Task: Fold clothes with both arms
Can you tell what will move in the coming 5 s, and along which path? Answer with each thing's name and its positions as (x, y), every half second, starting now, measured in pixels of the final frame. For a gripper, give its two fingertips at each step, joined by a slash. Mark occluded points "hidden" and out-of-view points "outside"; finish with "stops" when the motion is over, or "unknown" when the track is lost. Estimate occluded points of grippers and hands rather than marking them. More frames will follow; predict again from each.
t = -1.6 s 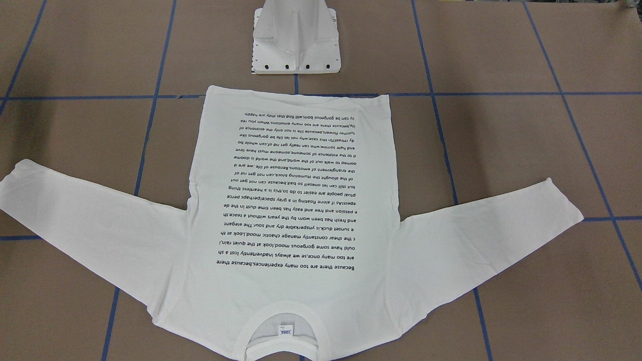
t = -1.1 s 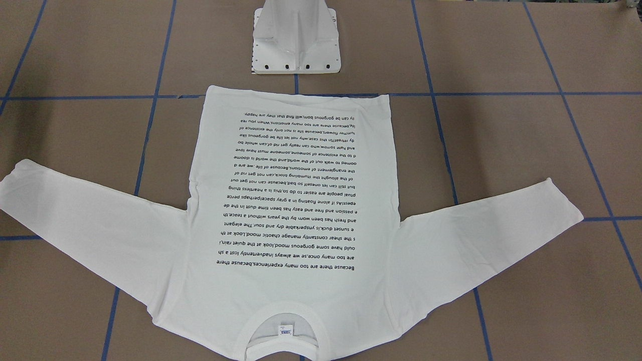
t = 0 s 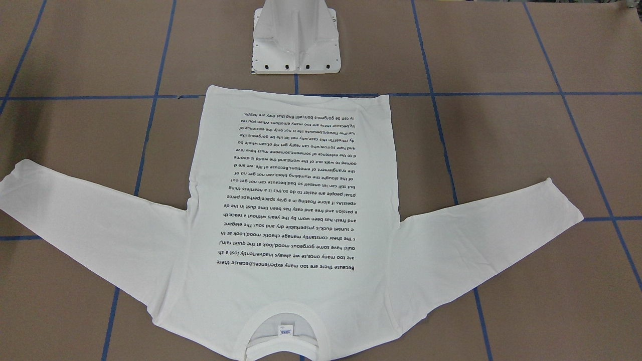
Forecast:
white long-sleeved shirt: (288, 231) (288, 231) (288, 231) (288, 231) (288, 231) (291, 231) (294, 232) (308, 232) (321, 233) stops
robot's right gripper: outside outside (1, 198)/outside (3, 201)/outside outside (8, 193)/(7, 193) (76, 207)/(76, 206) (218, 223)/(218, 222) (340, 202)/(339, 202) (368, 190)/(367, 190) (374, 190)/(372, 190)

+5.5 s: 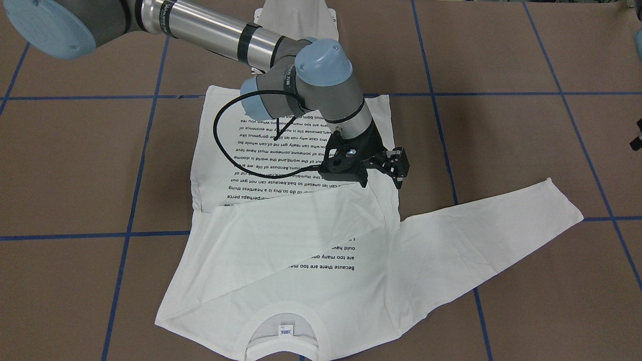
white long-sleeved shirt: (321, 233) (321, 233) (321, 233) (321, 233) (321, 233) (321, 233) (321, 233) (321, 233) (314, 233) (306, 234) (299, 232)
robot's left gripper: outside/(633, 149) (639, 197)/(606, 191) (604, 216)/(576, 211) (593, 216)/(570, 213) (593, 216)/(572, 215) (586, 215)/(568, 214) (578, 214)/(574, 214) (573, 217)/(573, 217) (541, 214)/(541, 213) (423, 199)/(423, 199) (289, 183)/(289, 183)
robot's right gripper: (396, 187)/(367, 186) (325, 204)/(291, 197) (229, 213)/(201, 203) (210, 213)/(182, 204) (211, 213)/(183, 204) (213, 213)/(185, 203) (213, 212)/(185, 203) (213, 212)/(185, 203) (197, 209)/(170, 199) (158, 204)/(131, 196) (116, 206)/(89, 200)

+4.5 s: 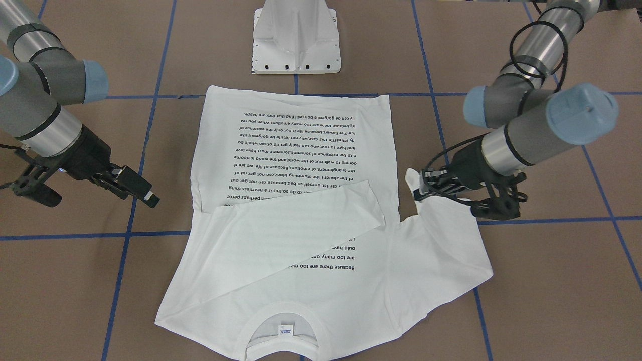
white long-sleeved shirt: (306, 234) (298, 232) (291, 230) stops
robot's left gripper: (417, 198)/(417, 198) (285, 183)/(285, 183) (227, 175)/(227, 175) (207, 168)/(207, 167) (194, 177)/(193, 176) (199, 181)/(182, 176) (261, 166)/(234, 158) (326, 152)/(300, 142) (336, 148)/(309, 137) stops
robot's right gripper: (156, 204)/(130, 196) (115, 206)/(87, 200) (90, 207)/(60, 202) (86, 208)/(56, 203) (85, 209)/(55, 203) (91, 205)/(62, 199) (163, 167)/(137, 160) (219, 110)/(197, 101) (222, 95)/(205, 82) stops

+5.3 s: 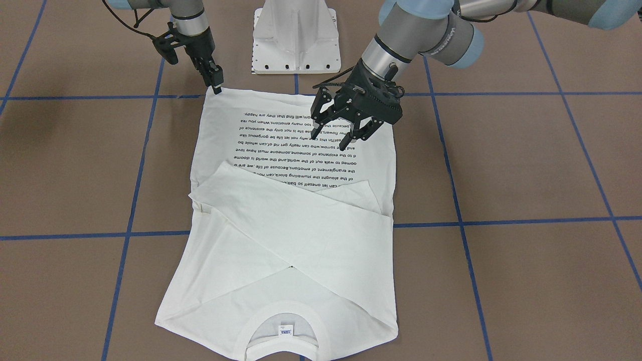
white long-sleeved shirt: (287, 230) (285, 227) (283, 225) (283, 225) (283, 225) (283, 225) (283, 225) (283, 224) (287, 211) (292, 198) (294, 215)
robot's left gripper: (339, 150)/(313, 139) (341, 146)/(314, 136) (371, 126)/(348, 123) (385, 102)/(366, 105) (383, 92)/(366, 95) (380, 88)/(365, 91) (375, 91)/(370, 92) (372, 87)/(371, 87) (360, 50)/(360, 50) (357, 40)/(357, 40) (365, 84)/(365, 84)
robot's right gripper: (218, 93)/(210, 86) (215, 87)/(214, 87) (203, 78)/(203, 78) (199, 78)/(199, 78) (199, 79)/(199, 79) (199, 79)/(199, 79) (199, 80)/(198, 80) (198, 80)/(198, 80) (199, 76)/(199, 76) (199, 64)/(198, 64) (194, 108)/(194, 107)

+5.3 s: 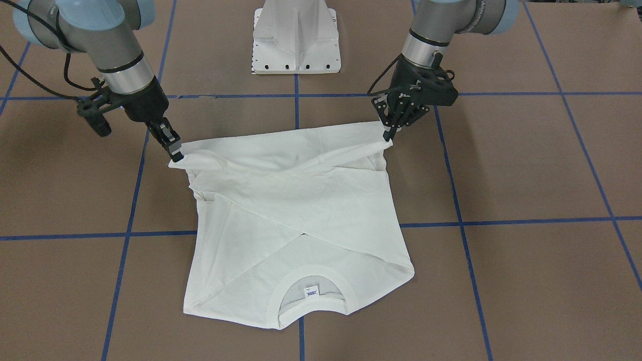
white long-sleeved shirt: (295, 227) (295, 232) (296, 238) (297, 244) (297, 247) (298, 247) (299, 248) (299, 248) (299, 248) (290, 233) (273, 205)
robot's left gripper: (387, 142)/(386, 142) (404, 213)/(403, 213) (417, 251)/(417, 251) (428, 266)/(428, 266) (428, 271)/(428, 271) (432, 275)/(426, 276) (437, 274)/(422, 276) (438, 273)/(422, 275) (438, 273)/(423, 275) (438, 273)/(423, 275) (434, 270)/(418, 272)
robot's right gripper: (179, 161)/(179, 160) (178, 240)/(178, 240) (185, 275)/(185, 274) (171, 289)/(171, 288) (178, 292)/(178, 291) (183, 301)/(175, 289) (188, 253)/(172, 229) (197, 213)/(183, 191) (199, 205)/(186, 184) (197, 198)/(192, 190) (190, 171)/(189, 170)

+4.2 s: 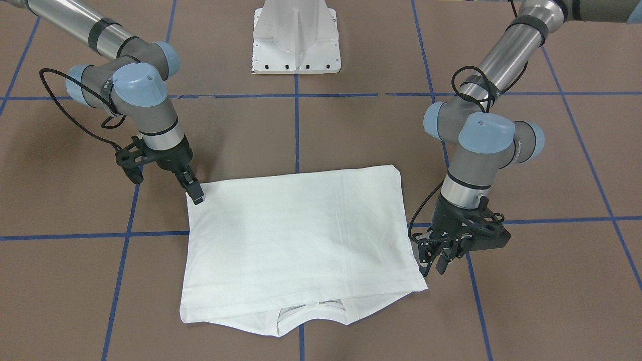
white long-sleeved shirt: (299, 248) (282, 219) (265, 191) (250, 168) (245, 161) (245, 162) (255, 166) (265, 171) (276, 183) (288, 213) (292, 218)
robot's left gripper: (439, 273)/(423, 275) (439, 273)/(423, 275) (422, 253)/(407, 254) (400, 203)/(383, 201) (377, 154)/(353, 154) (359, 134)/(335, 138) (357, 140)/(336, 144) (358, 158)/(357, 158) (376, 213)/(376, 213) (374, 278)/(373, 278) (372, 297)/(370, 297)
robot's right gripper: (199, 202)/(187, 184) (195, 191)/(194, 189) (198, 129)/(197, 129) (204, 62)/(202, 61) (208, 66)/(192, 53) (204, 129)/(184, 110) (195, 151)/(174, 132) (196, 152)/(175, 133) (199, 152)/(177, 132) (210, 147)/(187, 129) (228, 140)/(204, 125)

